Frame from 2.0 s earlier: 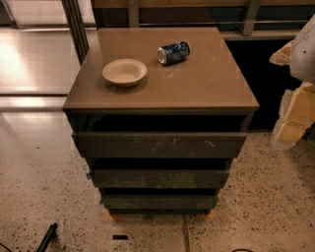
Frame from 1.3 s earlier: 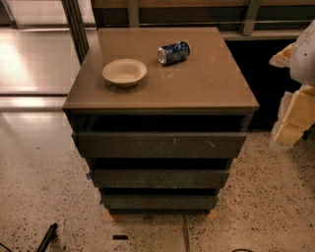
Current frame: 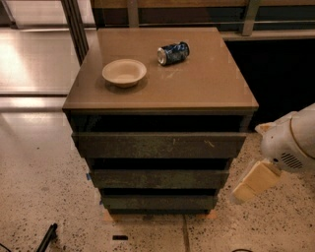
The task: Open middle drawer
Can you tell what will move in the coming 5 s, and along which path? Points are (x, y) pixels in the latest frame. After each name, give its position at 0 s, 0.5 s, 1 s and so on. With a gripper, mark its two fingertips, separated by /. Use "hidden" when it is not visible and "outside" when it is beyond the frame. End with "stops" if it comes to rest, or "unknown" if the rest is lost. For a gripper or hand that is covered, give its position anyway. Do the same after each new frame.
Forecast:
robot gripper: (256, 128)/(233, 201) (246, 130)/(229, 199) (252, 136)/(231, 212) (248, 177)/(212, 241) (238, 196)/(209, 238) (225, 203)/(215, 221) (218, 208)/(216, 213) (205, 201)/(204, 205) (191, 181)/(190, 185) (186, 186)/(184, 189) (182, 189)/(180, 191)

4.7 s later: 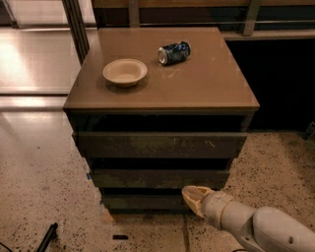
robot gripper: (184, 188)/(182, 190) (181, 189)/(179, 192) (183, 183)/(181, 185) (187, 173)/(185, 175) (189, 168)/(188, 169) (190, 165)/(188, 167) (193, 160)/(191, 162) (196, 157)/(193, 159) (195, 158)/(192, 161) (194, 160)/(192, 162) (185, 163)/(183, 166)

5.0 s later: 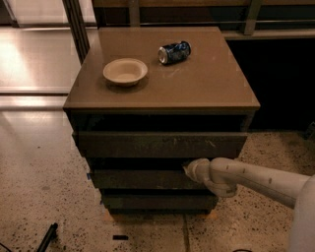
dark gray drawer: (160, 176) (159, 178) (159, 180) (160, 183) (160, 184) (160, 185) (160, 188) (159, 191) (159, 196) (159, 198) (159, 199)
robot gripper: (185, 163)/(183, 166) (180, 166)/(178, 168) (179, 168)/(177, 171) (180, 171)/(178, 174) (179, 172)/(177, 175) (179, 176)/(178, 178) (180, 179)/(178, 182) (181, 185)/(179, 188) (182, 194)/(181, 196) (184, 203)/(182, 205) (187, 200)/(185, 203)

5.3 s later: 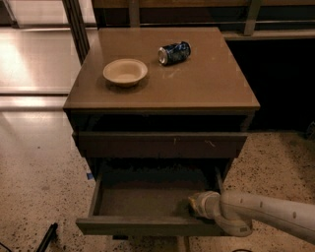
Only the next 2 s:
robot gripper: (190, 196)/(188, 198) (197, 191)/(195, 193) (203, 186)/(201, 187) (213, 186)/(211, 188) (213, 186)/(210, 188)

